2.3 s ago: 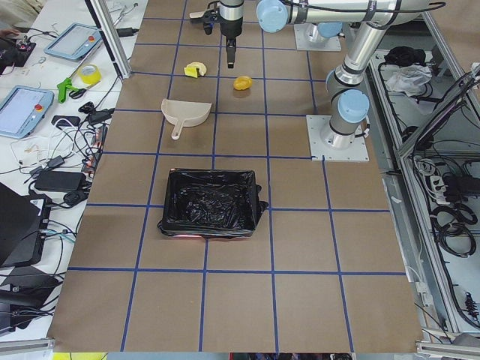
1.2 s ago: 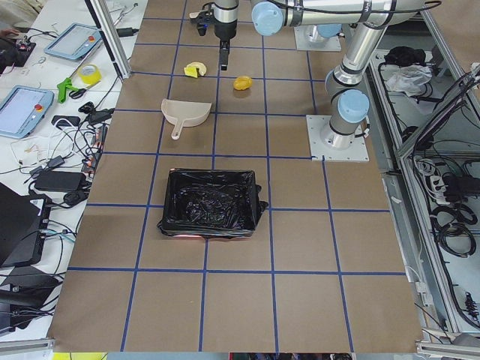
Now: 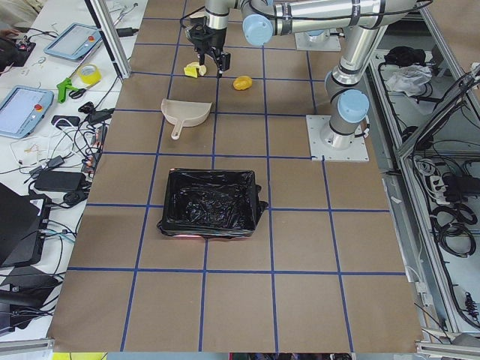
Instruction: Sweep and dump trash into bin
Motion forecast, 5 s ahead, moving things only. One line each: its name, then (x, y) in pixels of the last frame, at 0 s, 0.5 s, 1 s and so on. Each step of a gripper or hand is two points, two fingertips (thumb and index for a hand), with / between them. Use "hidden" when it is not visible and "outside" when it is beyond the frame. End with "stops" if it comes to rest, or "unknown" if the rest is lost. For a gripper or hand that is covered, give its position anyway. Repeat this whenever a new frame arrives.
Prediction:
beige hand brush with black bristles: (209, 15) hidden (209, 15) (209, 15) (209, 15) (209, 13) (210, 11) (213, 17) (218, 26) (221, 36) (217, 46)
robot's left gripper: (218, 78)/(202, 66) (201, 89)/(182, 78) (191, 104)/(171, 96) (188, 116)/(168, 111) (190, 122)/(169, 119) (186, 125)/(166, 123) (187, 129)/(167, 126) (185, 132)/(168, 131) (180, 133)/(172, 133) (178, 129)/(171, 129) (179, 124)/(172, 123)
robot's right gripper: outside (228, 1)/outside (230, 11)/(223, 4) (230, 12)/(225, 5) (230, 12)/(226, 7) (229, 11)/(227, 9) (229, 8)/(227, 5) (232, 10)/(231, 7) (236, 21)/(236, 18) (244, 41)/(244, 37) (241, 53)/(242, 50)

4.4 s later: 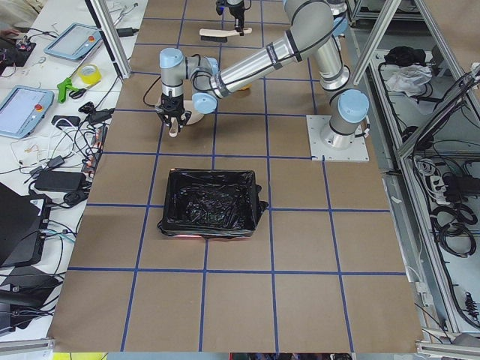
beige dustpan: (182, 113) (183, 111) (184, 108) (185, 107) (184, 106) (184, 106) (184, 106) (185, 106) (192, 105) (202, 105) (217, 104)
beige hand brush with black bristles: (222, 34) (218, 44) (213, 54) (208, 60) (204, 64) hidden hidden (203, 63) (225, 57) (246, 53) (259, 59)
yellow and green sponge: hidden hidden (191, 72) (190, 76) (190, 82) (196, 103) (194, 104) (195, 103) (203, 103) (212, 102) (227, 101)
pale crescent-shaped pastry: hidden hidden hidden hidden (193, 78) (190, 97) hidden hidden hidden (209, 97) (225, 98)
robot's left gripper: (179, 131)/(171, 130) (179, 125)/(171, 124) (181, 124)/(174, 123) (181, 124)/(174, 123) (180, 124)/(173, 123) (180, 123)/(173, 123) (180, 123)/(173, 123) (180, 122)/(172, 121) (184, 119)/(177, 118) (200, 122)/(192, 121) (218, 121)/(210, 121)
robot's right gripper: (242, 37)/(243, 33) (242, 52)/(244, 48) (234, 61)/(235, 57) (232, 66)/(233, 62) (226, 74)/(227, 70) (220, 86)/(219, 83) (218, 86)/(218, 83) (223, 64)/(223, 61) (246, 48)/(246, 44) (267, 50)/(267, 47) (280, 59)/(280, 55)

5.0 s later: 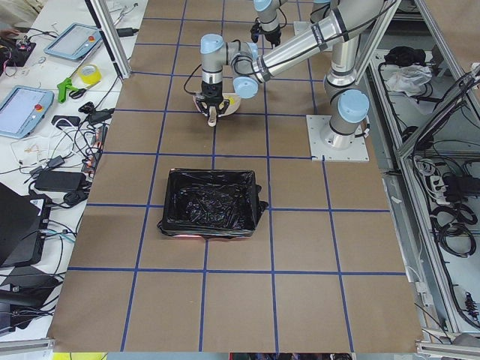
beige dustpan: (217, 104) (222, 106) (228, 108) (232, 110) (232, 110) (231, 109) (228, 104) (223, 97) (218, 94) (213, 102) (208, 111)
beige hand brush with black bristles: (259, 58) (256, 63) (254, 67) (250, 74) (243, 88) (238, 91) (230, 76) (219, 45) (209, 21) (204, 13) (200, 7)
yellow and green sponge: (227, 101) (231, 103) (236, 106) (239, 107) (239, 108) (238, 108) (236, 103) (232, 95) (227, 91) (223, 100) (219, 109)
pale crescent-shaped pastry: (225, 97) (229, 100) (233, 102) (235, 103) hidden hidden hidden hidden hidden hidden hidden
orange-yellow oval bun: hidden hidden hidden (239, 87) (228, 100) (221, 103) (216, 100) (210, 92) (204, 89) (198, 96) (192, 103)
robot's left gripper: (216, 121)/(209, 121) (230, 122)/(223, 121) (235, 123)/(228, 123) (234, 126)/(227, 126) (234, 126)/(227, 126) (233, 125)/(226, 125) (232, 125)/(225, 124) (229, 120)/(222, 120) (220, 112)/(213, 112) (210, 119)/(202, 119) (208, 138)/(199, 137)
robot's right gripper: (279, 58)/(279, 54) (283, 64)/(284, 60) (282, 71)/(283, 67) (277, 78)/(278, 74) (268, 90)/(268, 86) (264, 97)/(264, 93) (259, 78)/(259, 75) (243, 42)/(243, 38) (229, 14)/(229, 11) (220, 4)/(220, 1) (219, 4)/(219, 1)

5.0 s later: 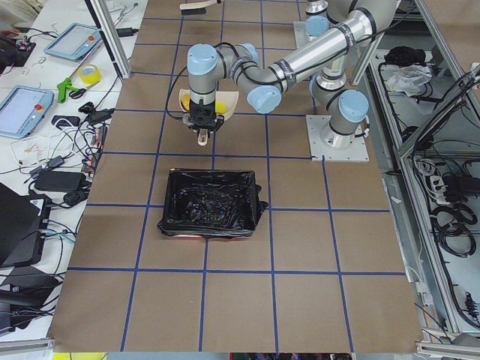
beige dustpan: (208, 110) (214, 132) (220, 154) (219, 178) (215, 194) (211, 209) (205, 212) (200, 215) (194, 212) (189, 208) (186, 196)
beige hand brush with black bristles: (199, 7) (203, 10) (206, 13) stops
yellow and green sponge: (218, 107) (224, 130) (229, 153) (224, 176) (218, 192) (213, 208) (217, 205) (220, 202) hidden hidden hidden
pale crescent-shaped pastry: hidden hidden (219, 152) (214, 174) (209, 189) (204, 202) (206, 202) (207, 201) (205, 199) (202, 196) (200, 194)
orange-yellow oval bun: (192, 102) (197, 123) (203, 143) hidden hidden hidden hidden (191, 190) (203, 189) (216, 188) (225, 188)
robot's left gripper: (208, 136)/(200, 136) (210, 161)/(201, 160) (212, 187)/(202, 184) (200, 207)/(190, 204) (188, 223)/(179, 218) (179, 230)/(170, 224) (176, 230)/(168, 223) (166, 229)/(158, 222) (155, 212)/(148, 204) (152, 205)/(145, 197) (149, 205)/(143, 197)
robot's right gripper: (219, 3)/(219, 1) (221, 8)/(221, 5) (225, 10)/(224, 7) (225, 11)/(225, 8) (225, 11)/(225, 7) (225, 11)/(225, 5) (222, 5)/outside outside outside outside outside

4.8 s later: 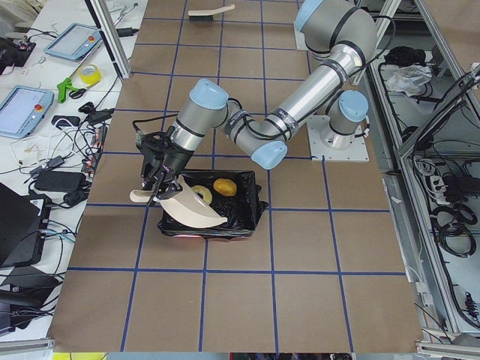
beige dustpan: (185, 205) (189, 177) (192, 148) (194, 123) (191, 113) (188, 106) (184, 109) (184, 111) stops
human hand: outside outside outside (80, 11)/(86, 2) (78, 9)/(84, 2) (77, 9)/(84, 2) (78, 10)/(85, 2) (74, 11)/(81, 3) (69, 12)/(77, 4) (62, 13)/(71, 5) (49, 13)/(56, 6)
robot's left gripper: (149, 206)/(142, 197) (154, 198)/(148, 190) (159, 155)/(152, 149) (168, 132)/(160, 127) (180, 122)/(172, 120) (181, 124)/(173, 122) (179, 127)/(172, 126) (178, 130)/(171, 129) stops

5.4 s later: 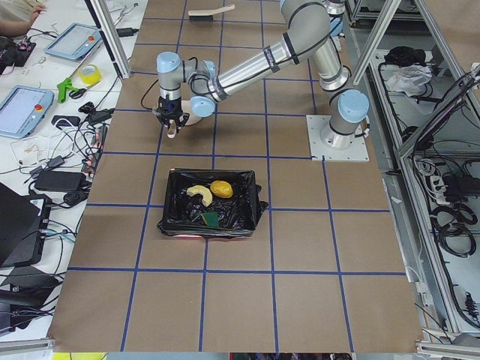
robot's left gripper: (177, 132)/(170, 131) (178, 131)/(170, 130) (181, 132)/(173, 131) (183, 130)/(169, 128) (181, 122)/(165, 119) (183, 104)/(167, 98) (192, 91)/(178, 80) (200, 76)/(188, 61) (207, 69)/(198, 54) (214, 68)/(210, 52) (225, 63)/(224, 48)

